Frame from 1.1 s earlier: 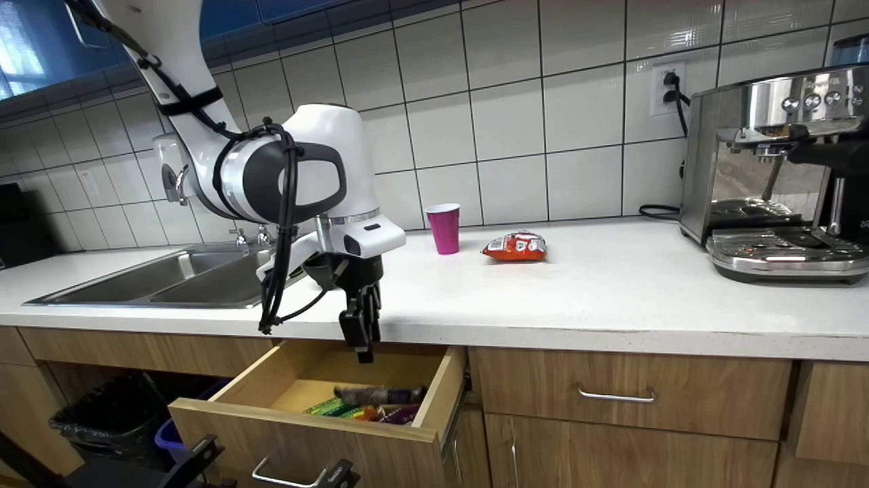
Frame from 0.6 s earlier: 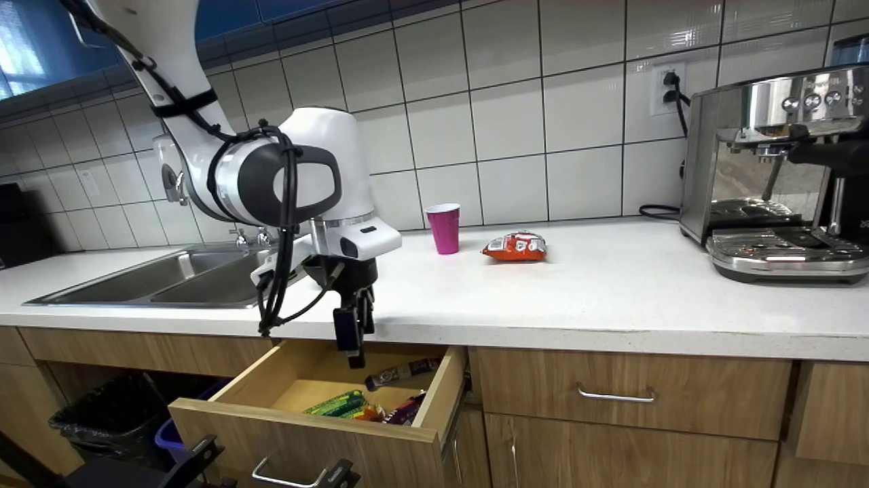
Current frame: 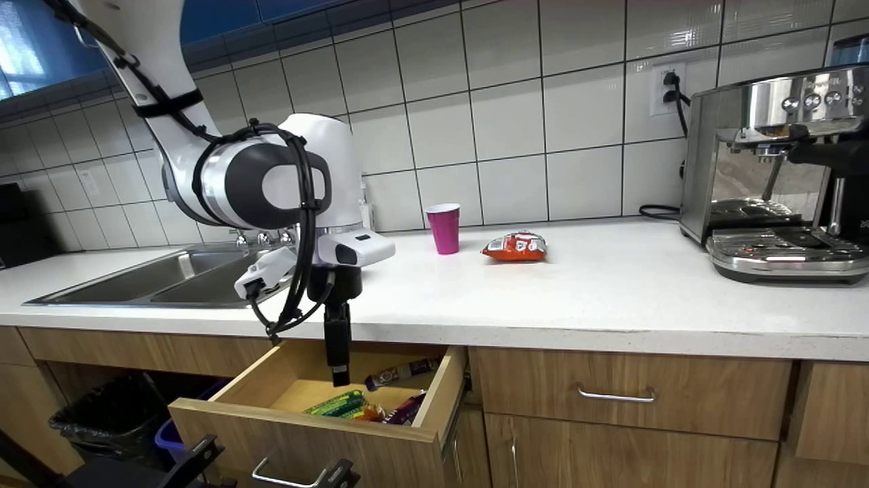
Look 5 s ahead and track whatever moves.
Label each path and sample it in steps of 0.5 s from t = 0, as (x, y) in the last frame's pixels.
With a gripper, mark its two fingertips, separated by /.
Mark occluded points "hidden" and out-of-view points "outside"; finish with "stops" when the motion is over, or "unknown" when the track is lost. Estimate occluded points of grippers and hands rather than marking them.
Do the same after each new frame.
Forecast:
wooden drawer with metal handle: (335, 415) (335, 415) (335, 415) (335, 415) (335, 415) (336, 414) (344, 407) (353, 397) (360, 390) (366, 385) (371, 379)
dark brown candy bar: (402, 371) (402, 371) (402, 371) (402, 371) (402, 371) (402, 371) (408, 361) (413, 352) hidden hidden hidden
green snack bar: (335, 404) (335, 404) (335, 404) (335, 404) (335, 404) (336, 403) (345, 390) (354, 378) hidden hidden hidden
orange and yellow snack packet: (365, 415) (365, 415) (365, 415) (365, 415) (365, 415) (366, 414) (376, 399) (384, 388) hidden hidden hidden
purple candy bar: (405, 411) (405, 411) (405, 411) (405, 411) (405, 411) (405, 410) (413, 396) (420, 384) hidden hidden hidden
gripper: (342, 383)/(342, 353) (328, 392)/(319, 365) (314, 409)/(297, 385) (311, 425)/(284, 407) (310, 446)/(277, 428) (319, 455)/(286, 439) (343, 433)/(308, 420) (362, 410)/(328, 400) (376, 392)/(342, 384) (397, 372)/(361, 368) (415, 378)/(376, 375)

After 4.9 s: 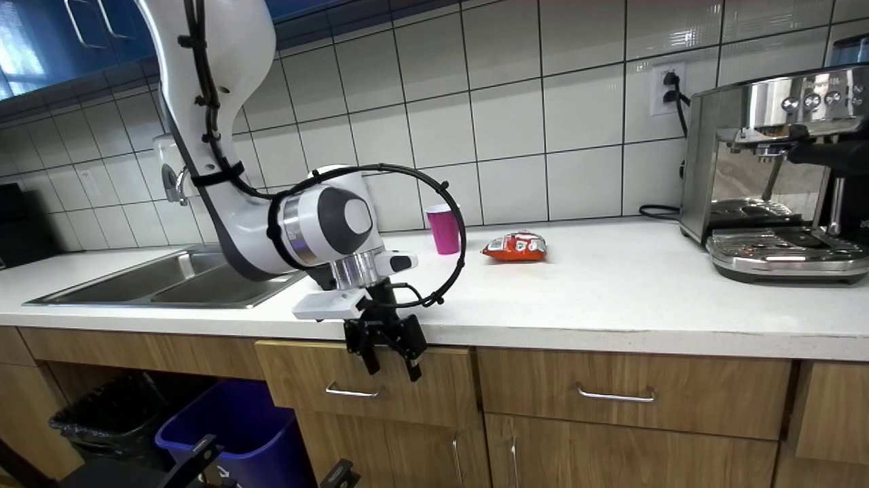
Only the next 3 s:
gripper: (414, 379)/(376, 375) (419, 376)/(381, 372) (408, 381)/(372, 372) (382, 362)/(348, 351) (360, 333)/(324, 322) (350, 315)/(314, 304) (349, 316)/(314, 305)

